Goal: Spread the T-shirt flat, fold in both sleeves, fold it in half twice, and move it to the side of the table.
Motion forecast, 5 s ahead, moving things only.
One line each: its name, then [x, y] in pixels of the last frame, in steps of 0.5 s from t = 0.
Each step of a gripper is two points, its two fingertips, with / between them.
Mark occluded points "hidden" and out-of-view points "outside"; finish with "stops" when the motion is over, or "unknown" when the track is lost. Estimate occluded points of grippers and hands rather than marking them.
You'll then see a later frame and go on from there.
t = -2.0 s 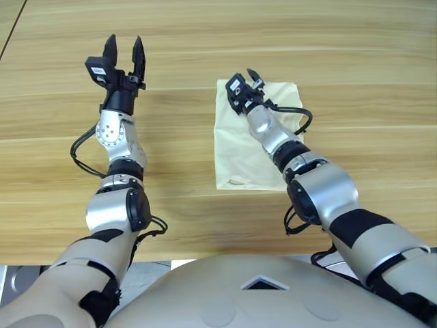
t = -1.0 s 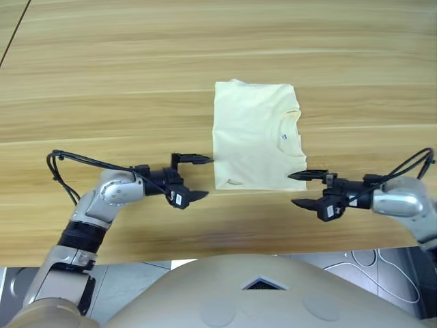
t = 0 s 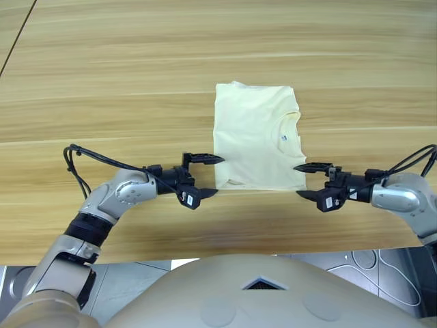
pale yellow T-shirt: [258, 137] [258, 137] [258, 137] [256, 136] [253, 152] [242, 186] [242, 175] [244, 160] [242, 154] [240, 147] [240, 147]
left gripper: [225, 160]/[218, 190] [225, 159]/[218, 189] [223, 175]/[219, 188] [221, 178]/[220, 182] [207, 196]/[206, 198] [196, 233]/[196, 235] [197, 177]/[196, 179] [195, 137]/[195, 139] [195, 143]/[195, 146] [179, 114]/[187, 125] [172, 86]/[195, 111]
right gripper: [293, 168]/[296, 191] [298, 167]/[302, 191] [298, 178]/[301, 189] [296, 180]/[300, 186] [294, 200]/[299, 207] [297, 227]/[305, 236] [303, 180]/[307, 189] [287, 126]/[289, 133] [271, 119]/[273, 126] [278, 94]/[270, 107] [280, 51]/[258, 78]

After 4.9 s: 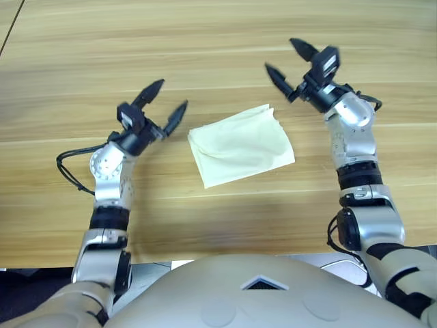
pale yellow T-shirt: [240, 147] [240, 147] [238, 151] [236, 155] [234, 154] [234, 153] [213, 138] [215, 132] [223, 128] [373, 122] [409, 126]
left gripper: [164, 79]/[187, 100] [206, 112]/[225, 151] [210, 130]/[220, 166] [215, 148]/[215, 182] [207, 143]/[206, 177] [205, 111]/[213, 150] [169, 83]/[183, 118] [125, 44]/[161, 74] [83, 1]/[145, 27] [93, 72]/[136, 76] [98, 98]/[135, 95]
right gripper: [290, 39]/[265, 64] [238, 100]/[229, 138] [226, 98]/[217, 135] [215, 96]/[206, 132] [208, 93]/[199, 129] [235, 38]/[202, 79] [219, 102]/[207, 143] [205, 114]/[203, 153] [194, 105]/[195, 141] [386, 111]/[359, 123] [436, 77]/[416, 78]

